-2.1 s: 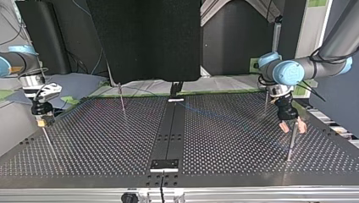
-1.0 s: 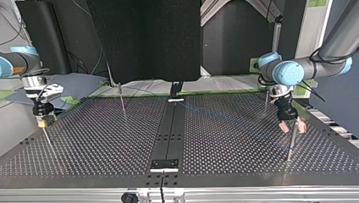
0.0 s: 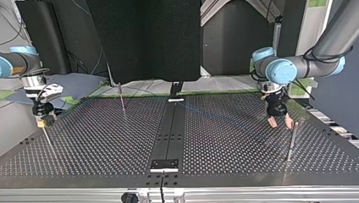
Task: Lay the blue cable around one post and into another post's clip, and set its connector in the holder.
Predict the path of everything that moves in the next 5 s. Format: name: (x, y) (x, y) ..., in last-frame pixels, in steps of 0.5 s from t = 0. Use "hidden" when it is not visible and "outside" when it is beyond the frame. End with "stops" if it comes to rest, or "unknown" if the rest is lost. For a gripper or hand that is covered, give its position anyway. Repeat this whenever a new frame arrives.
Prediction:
robot's left gripper: (279, 121) (278, 115) (280, 110) (283, 103) (290, 109) (307, 111) (310, 111) (313, 112) (312, 112) (311, 114) (306, 116)

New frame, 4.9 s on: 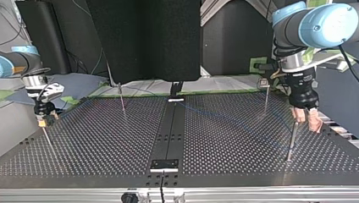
robot's left gripper: (306, 116) (305, 116) (291, 119) (289, 119) (277, 112) (239, 93) (223, 82) (209, 70) (192, 58) (183, 49) (179, 49)

